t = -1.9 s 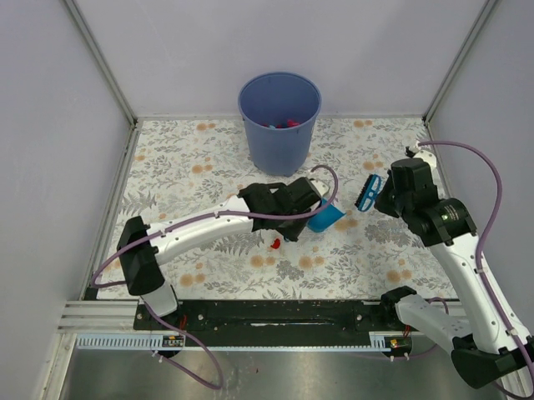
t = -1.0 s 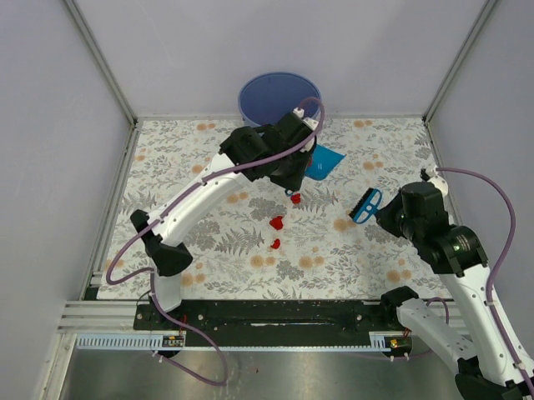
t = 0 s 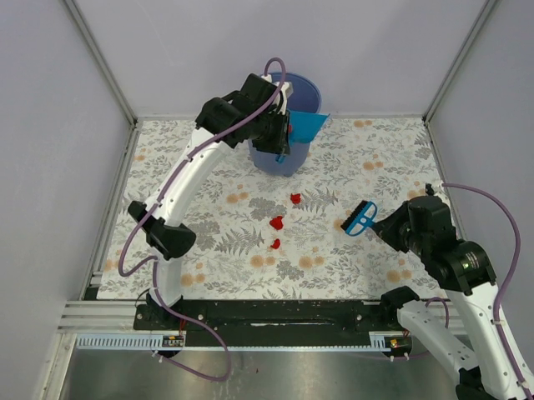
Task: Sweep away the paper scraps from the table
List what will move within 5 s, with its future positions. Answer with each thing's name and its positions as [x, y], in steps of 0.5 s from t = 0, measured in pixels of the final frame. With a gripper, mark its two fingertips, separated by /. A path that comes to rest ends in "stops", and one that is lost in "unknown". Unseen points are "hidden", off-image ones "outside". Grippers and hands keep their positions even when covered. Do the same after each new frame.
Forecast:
blue dustpan: [303, 129] [305, 102] [306, 77] [299, 55] [290, 54] [282, 79] [258, 122] [234, 164] [232, 182] [251, 211] [270, 238]
blue hand brush: [359, 218] [356, 223] [355, 227] [355, 227] [349, 227] [330, 226] [300, 234] [281, 245] [311, 254] [332, 237] [343, 224]
red paper scrap: [290, 128] [290, 107] [290, 87] hidden hidden hidden hidden hidden hidden hidden hidden
red paper scrap: [275, 244] [275, 244] [275, 244] [275, 244] [275, 244] [275, 244] [275, 244] [275, 244] hidden hidden [320, 250]
robot's left gripper: [282, 151]/[288, 152] [287, 131]/[292, 130] [298, 107]/[302, 105] [293, 83]/[294, 78] [293, 73]/[291, 67] [282, 104]/[282, 99] [246, 168]/[250, 165] [222, 195]/[227, 194] [217, 208]/[222, 207] [223, 235]/[229, 237] [244, 257]/[249, 261]
robot's right gripper: [374, 225]/[376, 227] [372, 231]/[374, 232] [371, 233]/[373, 234] [372, 234]/[374, 235] [372, 234]/[374, 235] [353, 232]/[354, 233] [308, 230]/[310, 231] [289, 236]/[291, 237] [323, 248]/[325, 248] [351, 236]/[353, 236] [350, 219]/[353, 219]

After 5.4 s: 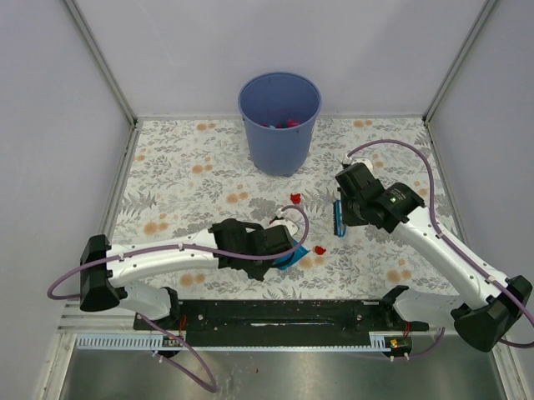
blue dustpan: [286, 254] [296, 267] [301, 269] [304, 269] [305, 269] [303, 266] [300, 263] [306, 250] [317, 220] [322, 190] [316, 168]
blue hand brush: [339, 217] [333, 224] [326, 235] [321, 243] [317, 246] [317, 254] [330, 235] [349, 220] [359, 225] [359, 232] [352, 234]
robot's left gripper: [256, 266]/[261, 271] [268, 277]/[272, 281] [274, 277]/[278, 282] [275, 278]/[279, 283] [276, 278]/[279, 283] [274, 279]/[278, 283] [271, 277]/[275, 282] [274, 267]/[278, 271] [291, 231]/[295, 235] [293, 201]/[299, 204] [286, 173]/[292, 175]
robot's right gripper: [347, 217]/[349, 217] [341, 223]/[343, 222] [334, 231]/[336, 230] [330, 237]/[332, 237] [326, 240]/[328, 240] [322, 247]/[324, 247] [340, 228]/[342, 229] [359, 221]/[361, 221] [372, 230]/[374, 231] [369, 236]/[371, 237] [362, 237]/[364, 238]

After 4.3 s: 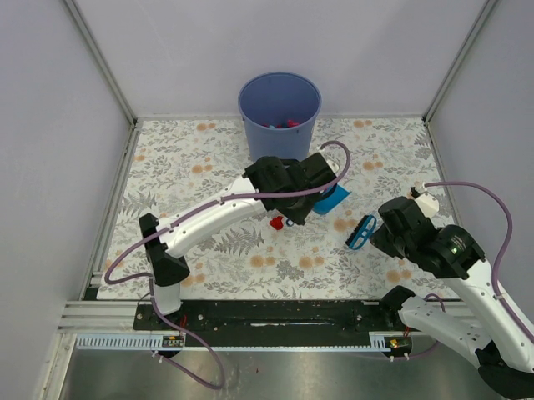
blue dustpan: [325, 198] [318, 177] [312, 155] [306, 134] [309, 88] [307, 43] [294, 32] [285, 43] [269, 86] [249, 145] [250, 194]
blue hand brush: [361, 232] [355, 234] [349, 236] [342, 237] [342, 238] [343, 238] [340, 239] [331, 233] [300, 219] [285, 222] [302, 233]
red paper scrap: hidden hidden hidden [300, 124] [296, 96] hidden hidden hidden hidden hidden hidden
red paper scrap: [276, 223] [276, 223] [276, 223] [276, 223] [276, 223] [276, 223] [276, 223] [276, 223] [276, 223] [285, 227] [300, 234]
robot's left gripper: [294, 213]/[299, 217] [290, 177]/[296, 179] [282, 165]/[288, 166] [286, 157]/[291, 157] [296, 116]/[300, 113] [305, 72]/[305, 67] [294, 63]/[291, 58] [289, 78]/[287, 73] [267, 121]/[270, 118] [227, 185]/[232, 184] [233, 220]/[239, 221]
robot's right gripper: [372, 236]/[374, 237] [364, 237]/[366, 238] [359, 237]/[361, 239] [355, 239]/[357, 240] [356, 240]/[358, 241] [359, 241]/[360, 243] [356, 243]/[358, 244] [351, 240]/[353, 241] [311, 218]/[313, 219] [286, 210]/[287, 211] [317, 234]/[319, 234]

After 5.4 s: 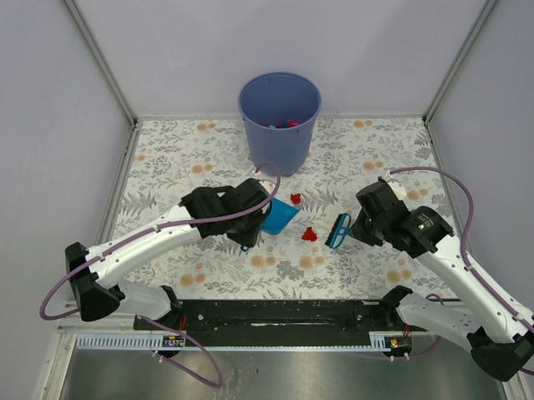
blue dustpan: [275, 217] [272, 240] [279, 252] [283, 256] [287, 256] [289, 255] [291, 254] [293, 250] [303, 235] [314, 210] [320, 169]
blue hand brush: [339, 231] [343, 209] [330, 204] [320, 219] [309, 224] [305, 231] [307, 236] [318, 234] [345, 215] [348, 213] [342, 219]
red paper scrap: [310, 235] [310, 235] [310, 235] [310, 235] [304, 242] hidden hidden hidden hidden hidden [314, 149]
robot's left gripper: [248, 238]/[254, 241] [246, 256]/[251, 260] [252, 266]/[257, 270] [256, 269]/[260, 273] [262, 267]/[266, 271] [262, 267]/[266, 271] [264, 265]/[268, 269] [266, 264]/[270, 268] [270, 252]/[275, 256] [287, 221]/[292, 225] [295, 185]/[300, 188]
robot's right gripper: [350, 232]/[352, 232] [352, 213]/[355, 214] [337, 207]/[339, 207] [327, 219]/[330, 219] [318, 223]/[320, 223] [311, 227]/[313, 227] [313, 237]/[315, 237] [329, 233]/[331, 232] [358, 220]/[360, 220] [357, 219]/[360, 220] [354, 225]/[356, 226]

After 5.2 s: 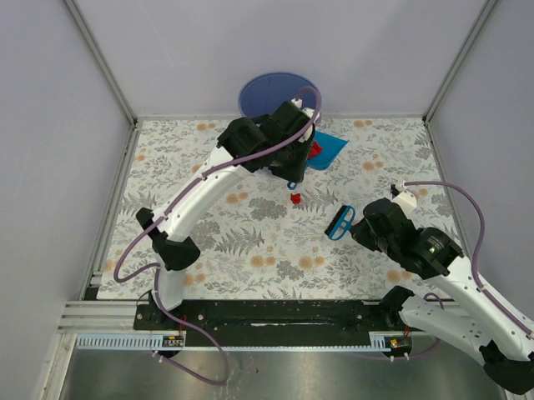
blue dustpan: [321, 152] [308, 141] [312, 135] [316, 116] [313, 75] [302, 40] [294, 46] [285, 96] [274, 161] [269, 208] [265, 225]
blue hand brush: [340, 223] [335, 228] [324, 225] [320, 219] [319, 218] [318, 219] [308, 200] [303, 197] [304, 211] [315, 211] [331, 194]
red paper scrap: [314, 149] [300, 138] [299, 136] [301, 120] [298, 86] hidden hidden hidden hidden hidden hidden
red paper scrap: [295, 198] [295, 198] [295, 198] [295, 198] [295, 198] [295, 198] [295, 198] hidden hidden hidden [310, 215]
robot's left gripper: [295, 176]/[301, 178] [286, 165]/[292, 166] [289, 161]/[294, 162] [296, 145]/[302, 145] [303, 105]/[307, 103] [301, 61]/[300, 57] [297, 74]/[295, 69] [271, 130]/[273, 127] [251, 192]/[256, 191] [245, 241]/[250, 243] [241, 242]/[246, 245]
robot's right gripper: [352, 229]/[354, 230] [348, 234]/[350, 235] [337, 229]/[338, 230] [334, 224]/[336, 225] [332, 223]/[334, 223] [330, 223]/[332, 224] [320, 210]/[322, 211] [311, 181]/[312, 183] [314, 215]/[316, 216] [335, 212]/[337, 213] [339, 194]/[341, 194]

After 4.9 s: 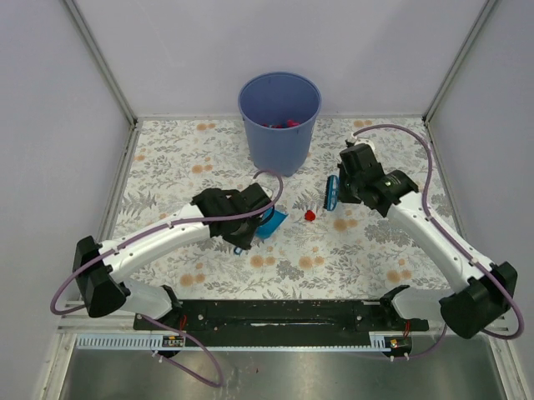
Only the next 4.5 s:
blue dustpan: [264, 224] [271, 228] [277, 230] [285, 231] [287, 231] [287, 233] [287, 233] [287, 234] stops
blue hand brush: [331, 193] [329, 200] [322, 205] [312, 210] [309, 216] [308, 225] [308, 237] [314, 241] [333, 220] [315, 211]
red paper scrap: [310, 215] [310, 215] [307, 217] [302, 220] [300, 222] [300, 223] hidden [313, 226] [311, 226] [308, 230]
robot's left gripper: [240, 242]/[246, 245] [246, 244]/[251, 247] [252, 246]/[257, 250] [262, 243]/[266, 247] [264, 243]/[268, 247] [264, 244]/[268, 248] [263, 244]/[268, 247] [261, 248]/[265, 252] stops
robot's right gripper: [340, 194]/[342, 194] [335, 198]/[337, 197] [329, 203]/[331, 202] [320, 206]/[322, 206] [317, 211]/[319, 210] [315, 219]/[317, 218] [316, 227]/[318, 227] [327, 237]/[329, 237] [343, 215]/[345, 214] [321, 205]/[323, 205]

